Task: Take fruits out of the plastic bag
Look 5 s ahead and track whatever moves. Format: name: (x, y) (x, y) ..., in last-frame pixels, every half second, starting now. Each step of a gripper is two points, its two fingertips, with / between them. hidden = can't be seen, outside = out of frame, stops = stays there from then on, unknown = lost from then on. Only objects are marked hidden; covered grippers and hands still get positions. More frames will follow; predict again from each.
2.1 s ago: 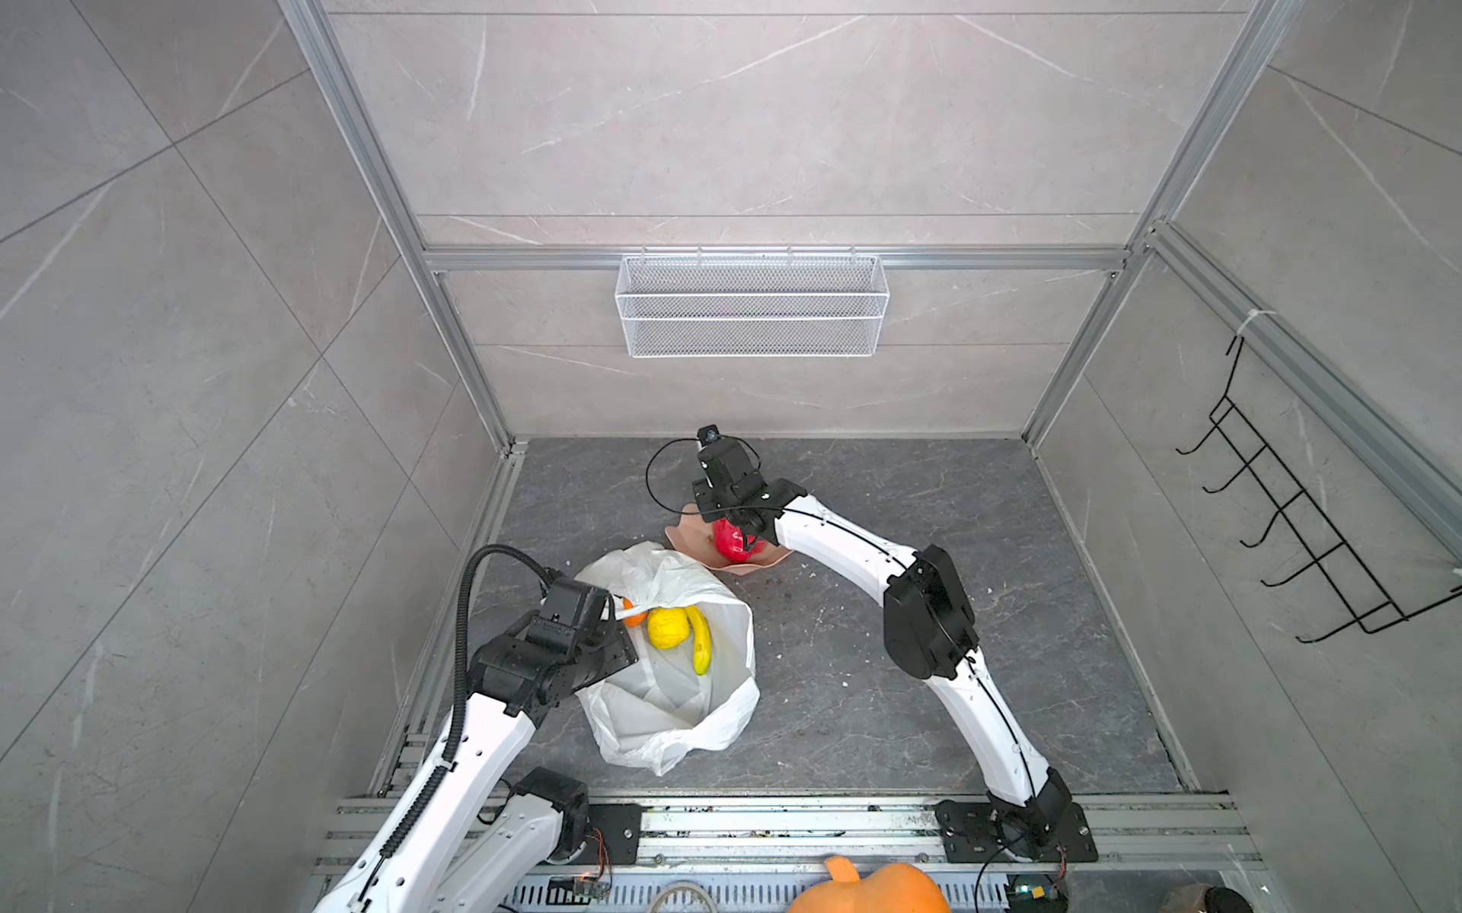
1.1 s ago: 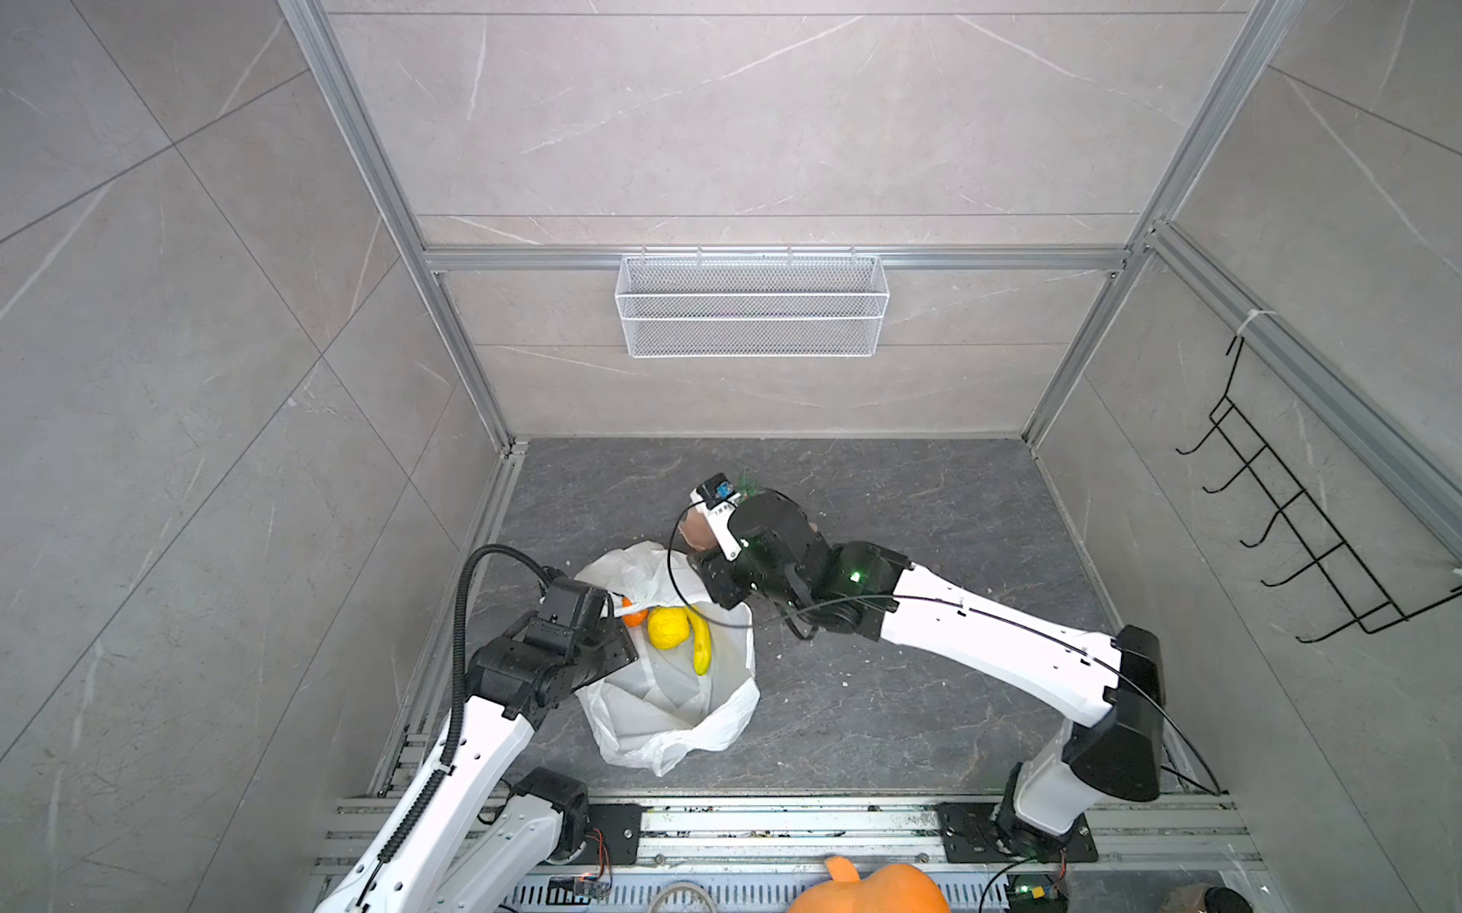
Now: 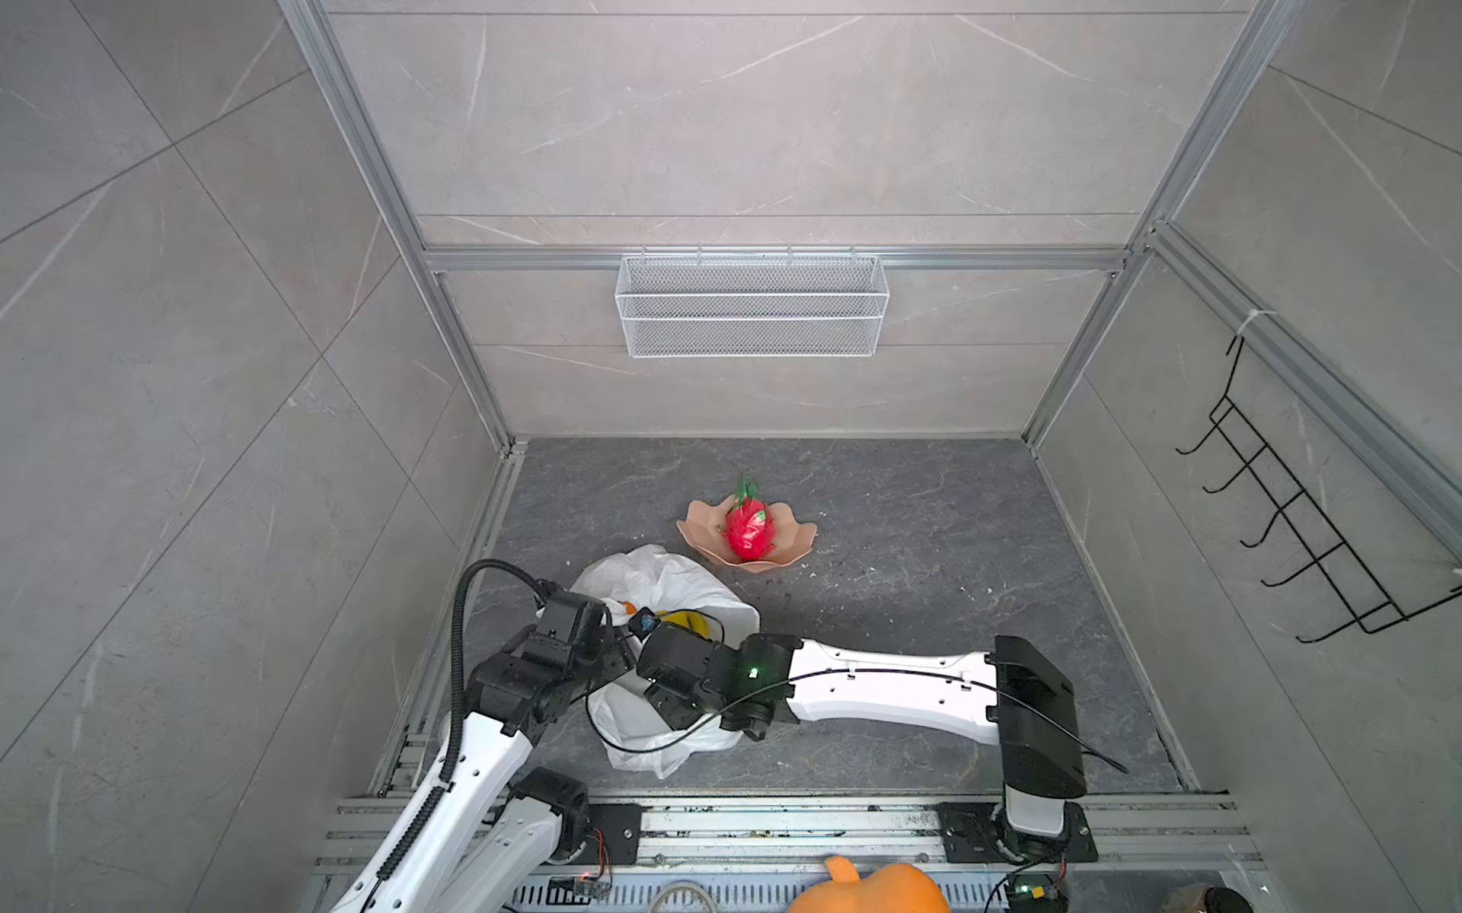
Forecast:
yellow lemon: (672, 630) hidden hidden hidden hidden hidden (684, 644) (727, 549) (734, 535) (746, 564) (761, 589)
robot's left gripper: (588, 665)/(627, 642) (594, 692)/(630, 666) stops
robot's right gripper: (655, 697)/(682, 668) (669, 703)/(702, 671) (642, 627)/(672, 605) (645, 628)/(678, 602) (650, 628)/(677, 606) (651, 642)/(676, 618) (674, 661)/(700, 635) (714, 554)/(745, 535) (709, 518)/(737, 505) (725, 570)/(750, 557) (736, 581)/(764, 567)

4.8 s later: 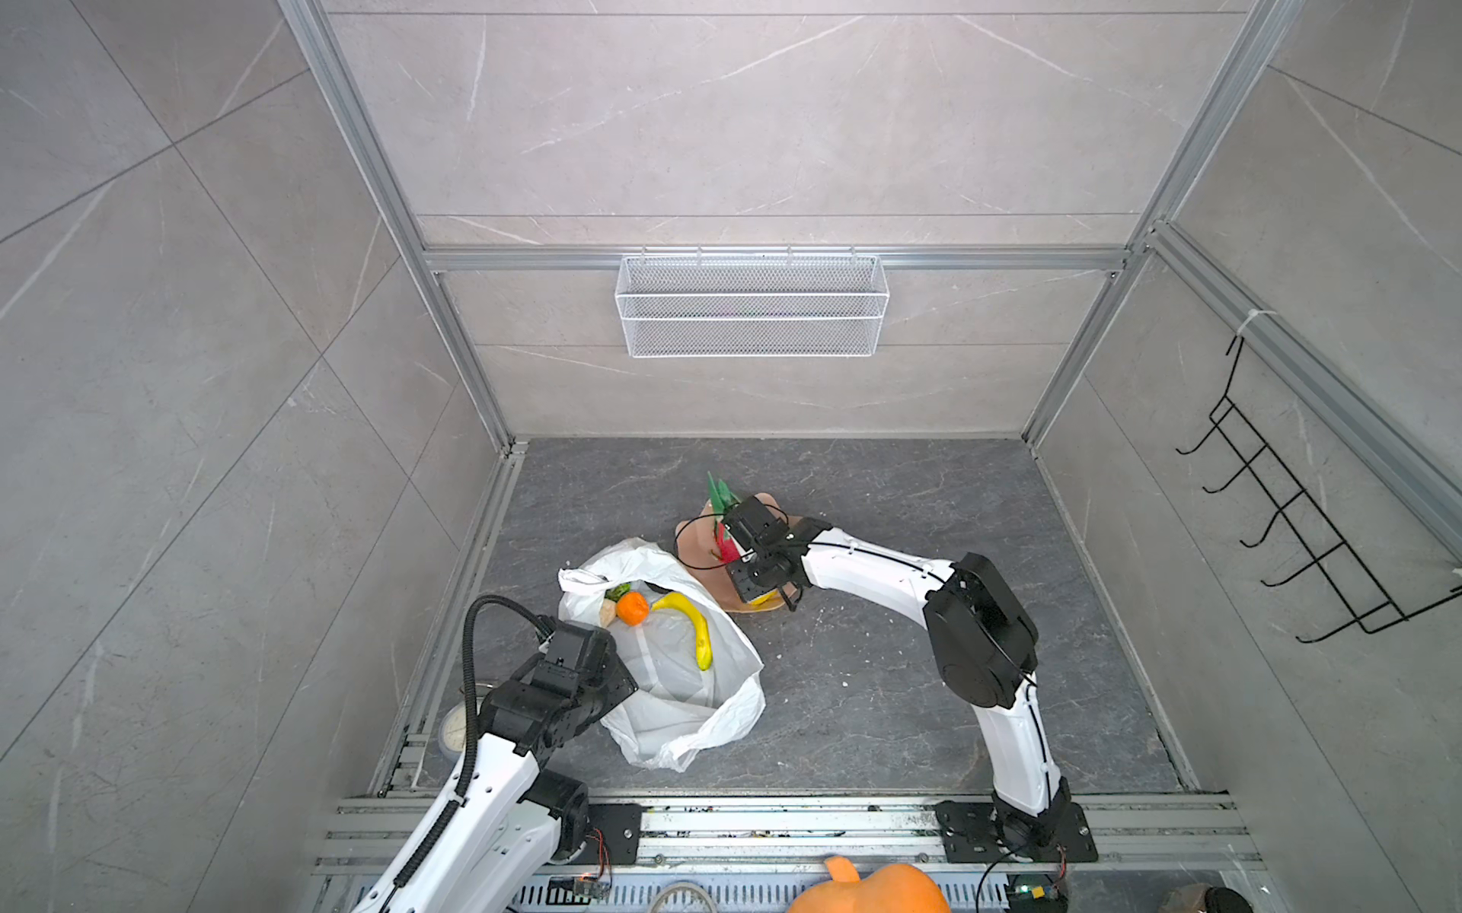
yellow banana: (690, 625) (690, 625) (690, 625) (690, 625) hidden (697, 628) (696, 626) (694, 625) (694, 632) (704, 609) (749, 538)
robot's right gripper: (738, 584)/(763, 570) (734, 581)/(767, 565) (736, 557)/(774, 538) (662, 660)/(686, 630) (647, 648)/(671, 625) (673, 628)/(694, 609) (681, 626)/(703, 605) (690, 625)/(700, 615) (677, 619)/(687, 609) (696, 606)/(707, 595) (744, 533)/(757, 525)

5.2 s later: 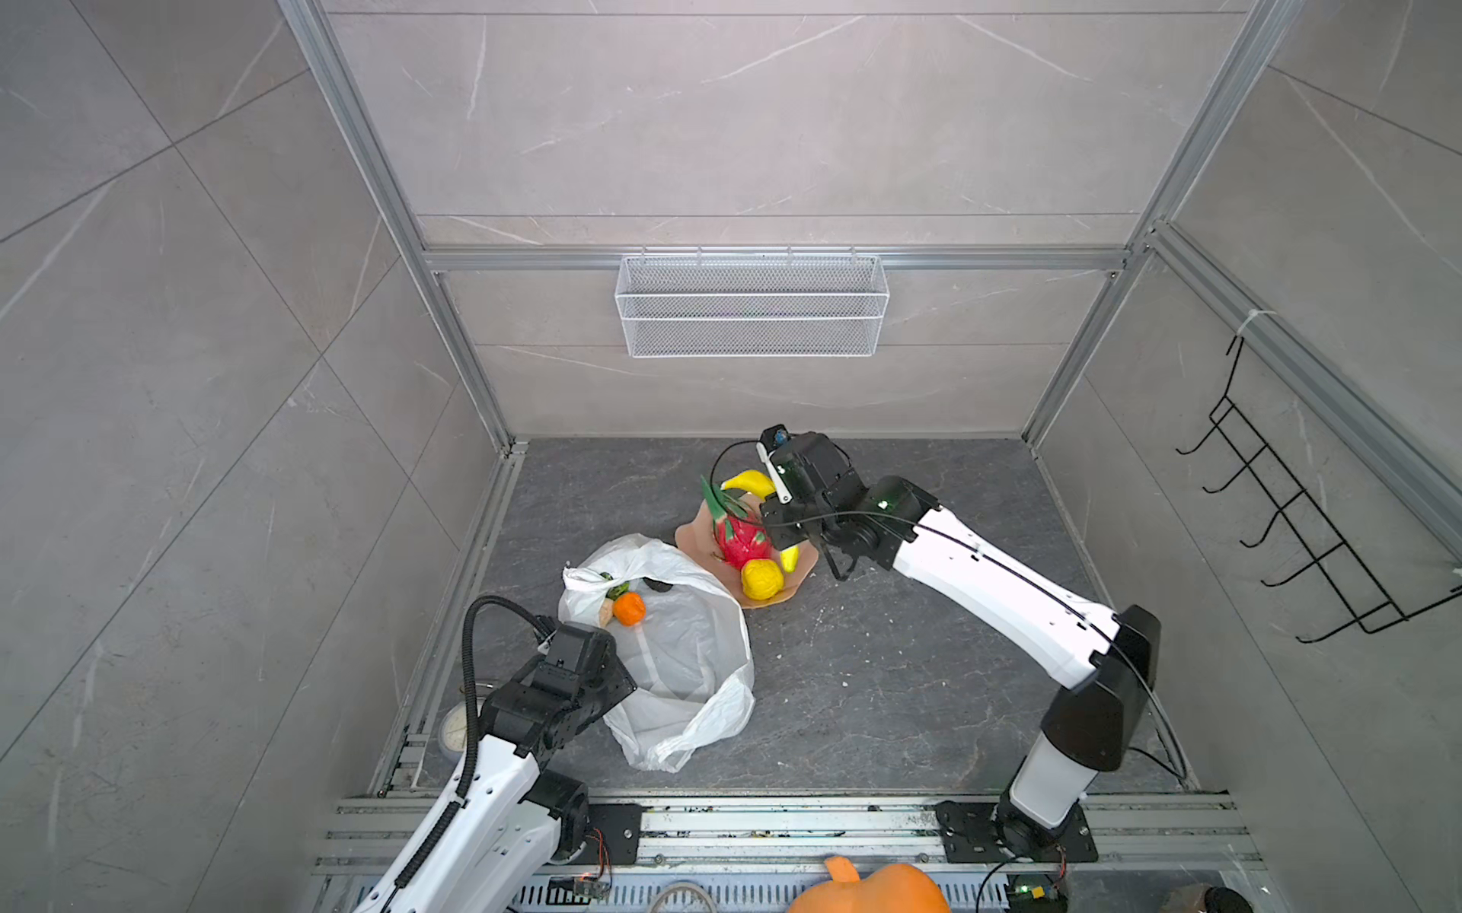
yellow banana: (768, 509) (776, 513) (774, 523) (774, 534) stops
robot's left gripper: (598, 691)/(628, 667) (599, 691)/(628, 667) (599, 691)/(628, 667) (598, 691)/(628, 667) (598, 690)/(627, 667) (598, 690)/(626, 666) (596, 688)/(621, 667) (594, 690)/(605, 680) stops
robot's right gripper: (769, 510)/(781, 504) (780, 517)/(790, 514) (777, 527)/(788, 523) (774, 529)/(793, 522) (721, 562)/(744, 545) (654, 680)/(673, 656) (636, 658)/(655, 639) (611, 623)/(632, 606) (619, 619)/(648, 596) (621, 619)/(646, 600) (628, 629)/(648, 611)

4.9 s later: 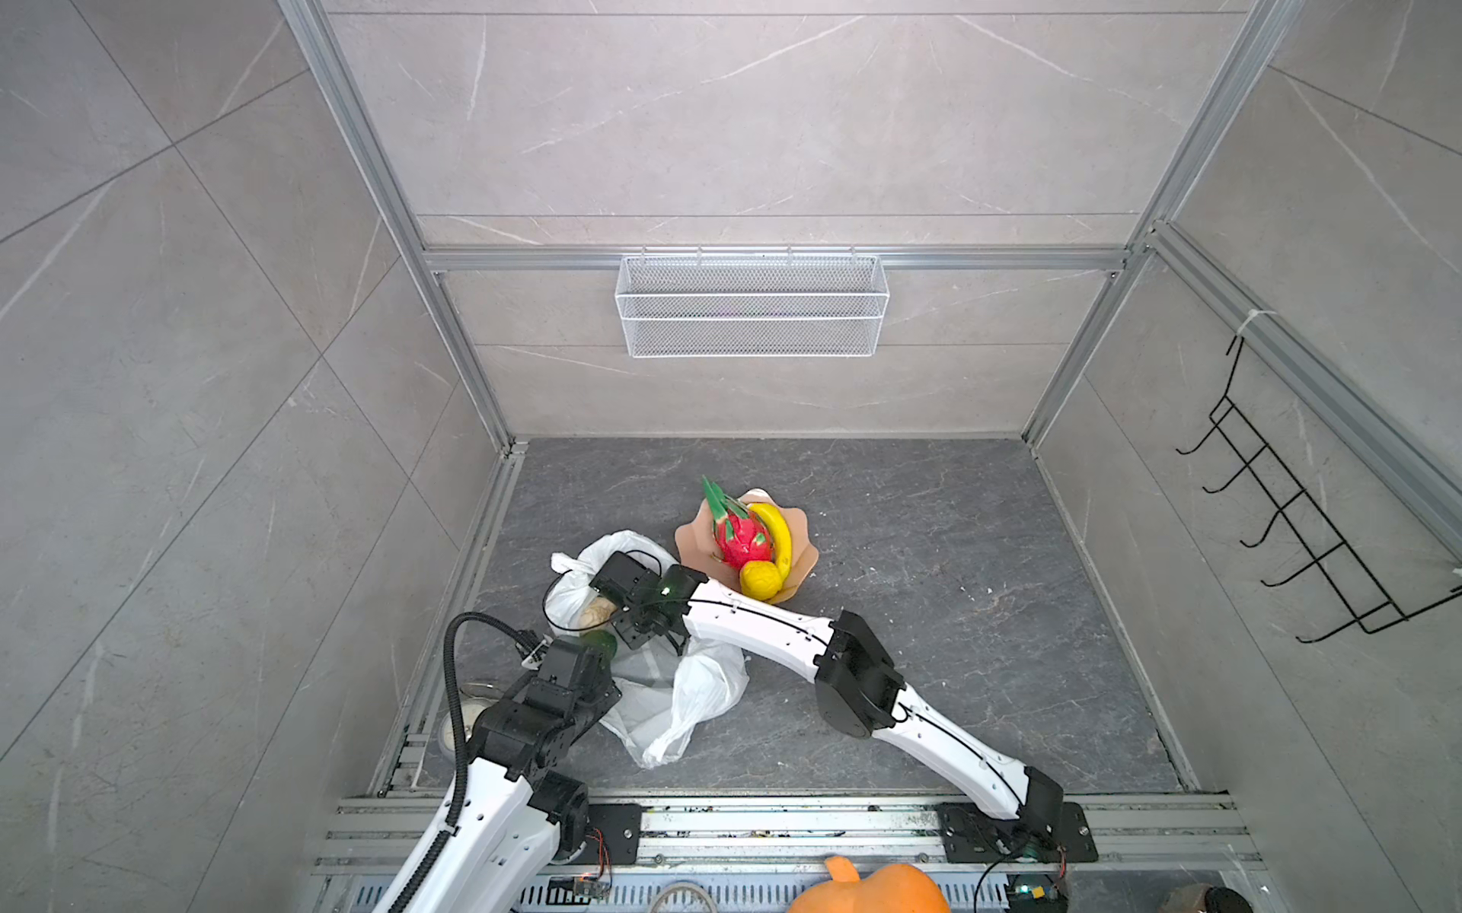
small orange: hidden (646, 612) (708, 598) (777, 523) hidden hidden hidden hidden (790, 564) stops
robot's right gripper: (627, 624)/(647, 607) (642, 630)/(664, 610) (693, 620)/(717, 600) (766, 544)/(791, 534) (778, 558)/(800, 552) (776, 563)/(806, 555) (774, 555)/(809, 546) (677, 642)/(706, 612) (633, 702)/(658, 674) (630, 618)/(654, 597) (637, 614)/(660, 590)

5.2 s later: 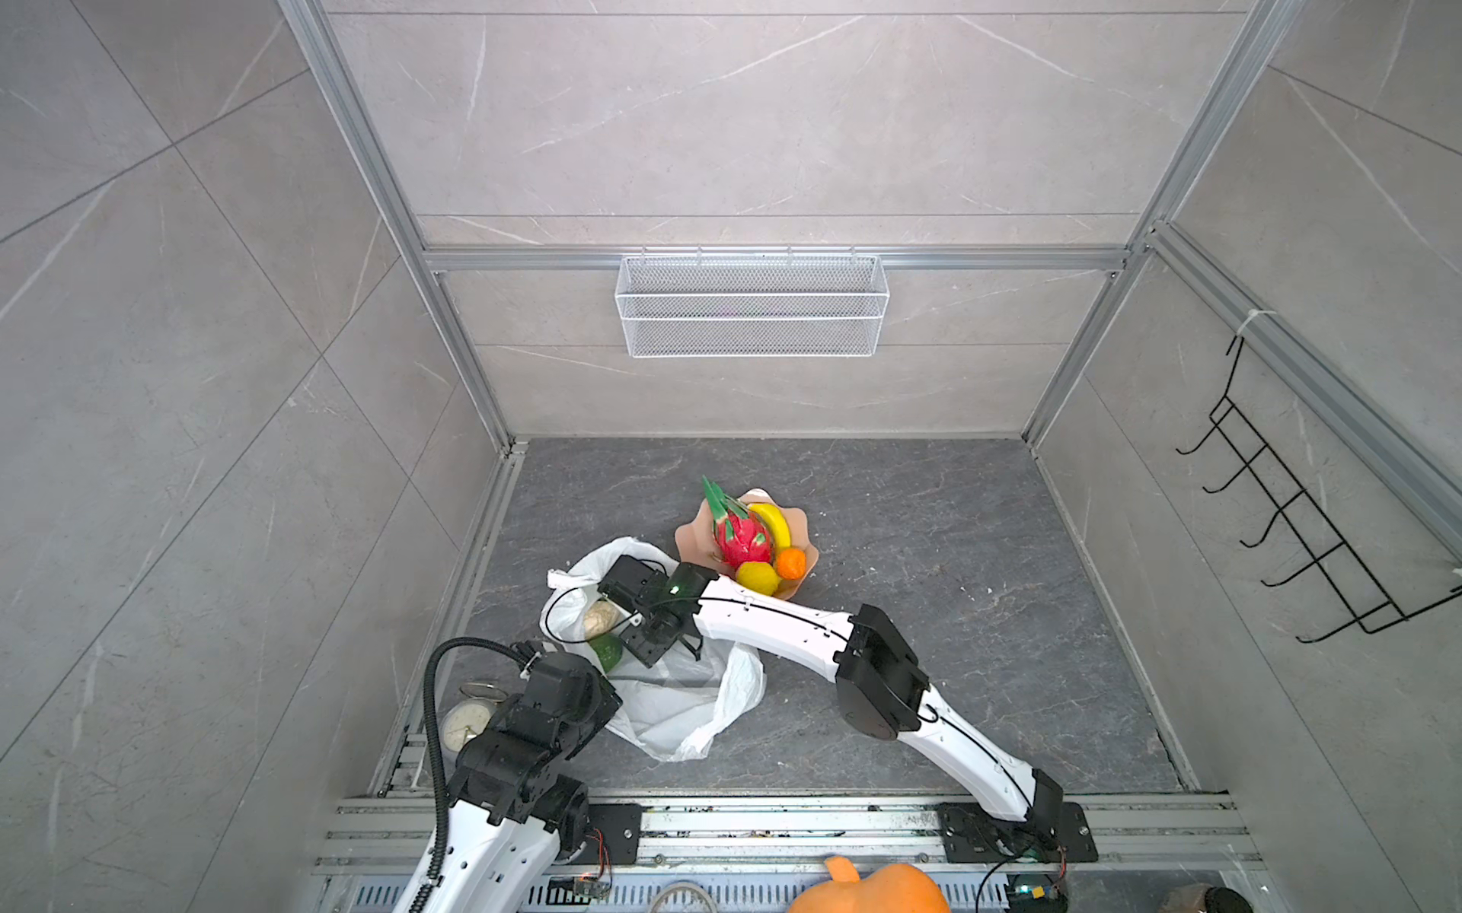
white plastic bag: (656, 651) (655, 639) (656, 626) (657, 622) (660, 619) (662, 616) (656, 632) (651, 637) (664, 641) (674, 647) (683, 653)
dark avocado: hidden hidden hidden hidden hidden hidden hidden (651, 603) (675, 591) (690, 573) (706, 555)
green grapes: hidden hidden (619, 589) (620, 589) (622, 589) (624, 589) (617, 596) (612, 591) hidden hidden (653, 600)
beige pear: (599, 616) (602, 616) (607, 611) (608, 611) (608, 614) (608, 616) (605, 619) (605, 619) (612, 621) (621, 617) (631, 614)
robot's right gripper: (637, 648)/(660, 622) (622, 620)/(647, 595) (643, 586)/(670, 560) (643, 570)/(672, 541) (635, 584)/(665, 553) (643, 580)/(661, 563) (647, 615)/(664, 596) (665, 628)/(684, 606) (690, 616)/(712, 592) (657, 636)/(677, 614) (712, 589)/(736, 567)

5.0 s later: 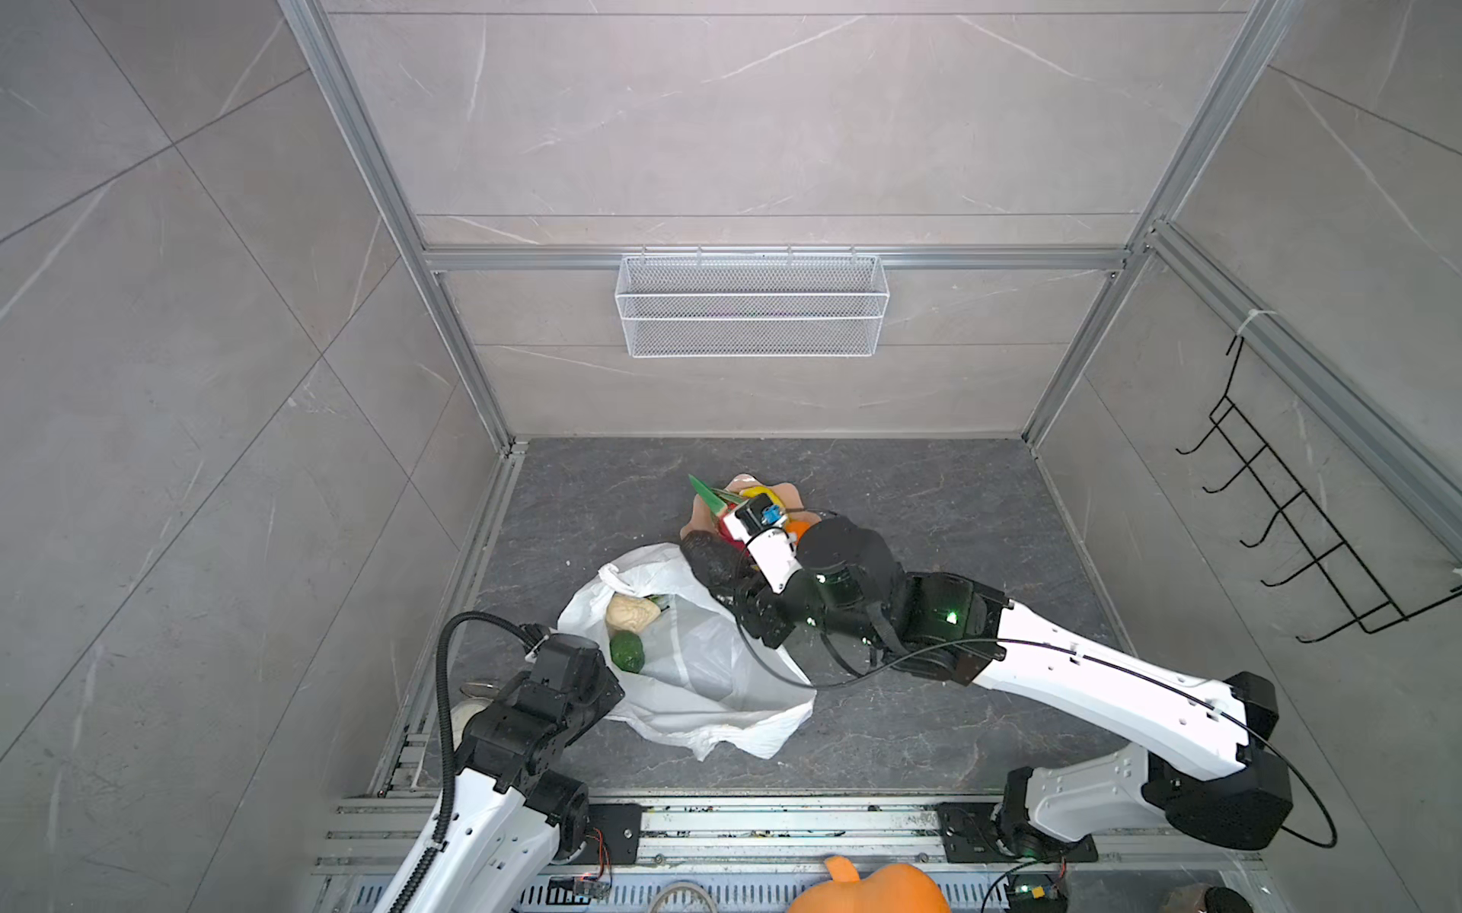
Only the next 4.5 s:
white plastic bag: (683, 653) (660, 666) (643, 678) (643, 681) (646, 684) (660, 683) (660, 684) (667, 679) (658, 672) (652, 667)
dark avocado: (706, 555) (728, 521) (726, 538) (731, 553) stops
green grapes: (653, 600) (623, 602) (606, 612) hidden hidden hidden hidden hidden hidden hidden
beige pear: (631, 614) (605, 627) (588, 637) (587, 636) (587, 637) (585, 651) (590, 652) (601, 648) hidden hidden
green lime: (626, 651) (593, 667) (572, 676) (572, 676) (573, 676) hidden hidden hidden hidden (603, 683)
robot's left gripper: (608, 681)/(608, 681) (556, 687)/(557, 687) (534, 699)/(535, 699) (534, 699)/(534, 699) (569, 687)/(569, 686) (584, 685)/(585, 684) (591, 687)/(591, 687) (606, 693)/(606, 693) (602, 712)/(602, 711) (599, 711)/(599, 711)
robot's right gripper: (712, 590)/(736, 567) (727, 558)/(748, 546) (718, 548)/(739, 538) (728, 572)/(754, 558) (729, 544)/(759, 528) (669, 693)/(696, 656) (632, 712)/(654, 687) (619, 666)/(643, 645) (594, 680)/(624, 654) (580, 658)/(614, 631)

